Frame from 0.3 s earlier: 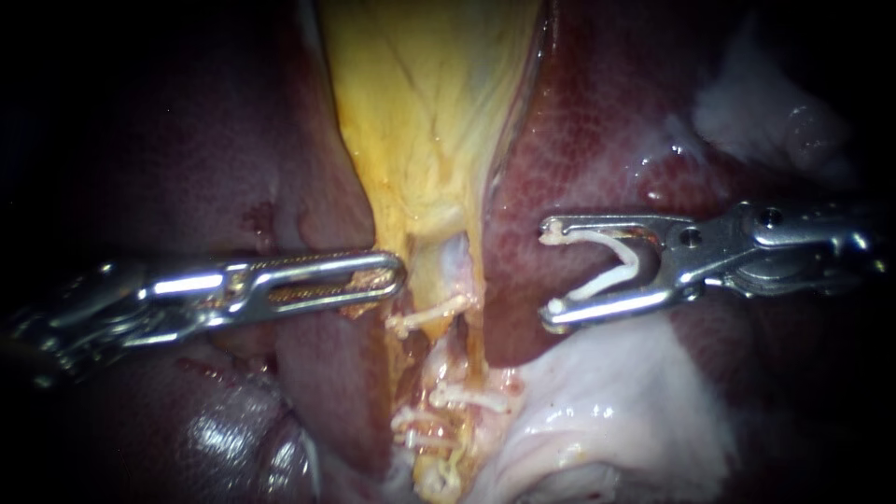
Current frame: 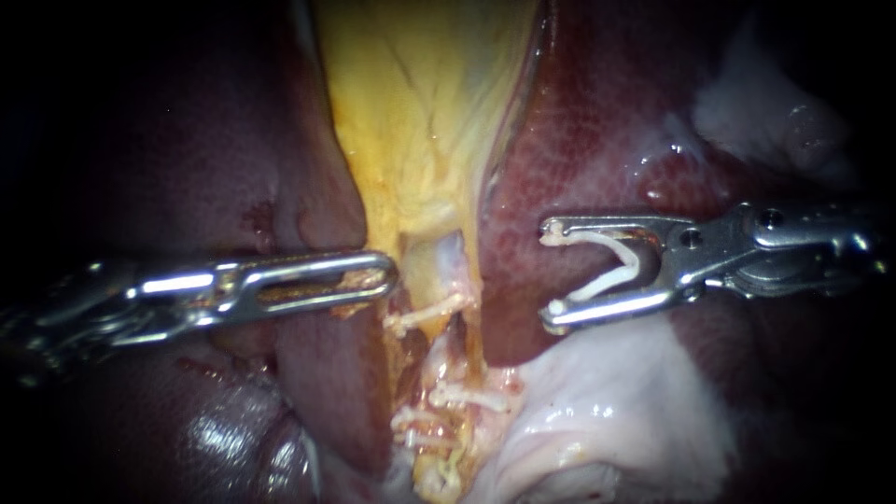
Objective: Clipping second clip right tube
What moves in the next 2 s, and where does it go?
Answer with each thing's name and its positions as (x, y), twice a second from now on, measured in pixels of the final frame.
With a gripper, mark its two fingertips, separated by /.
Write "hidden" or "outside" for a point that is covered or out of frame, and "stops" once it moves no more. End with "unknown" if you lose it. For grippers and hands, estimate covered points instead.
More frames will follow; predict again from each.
white surgical clip: (595, 266) (511, 326) (466, 346) (457, 369) (451, 382)
yellow gallbladder: (428, 115) (396, 112) stops
left gripper: (393, 269)/(391, 281) (302, 231)/(298, 245) (307, 235)/(302, 248) stops
right gripper: (542, 228)/(543, 321) (470, 297)/(468, 370) (433, 322)/(427, 385) (422, 358)/(418, 391) (416, 379)/(413, 395)

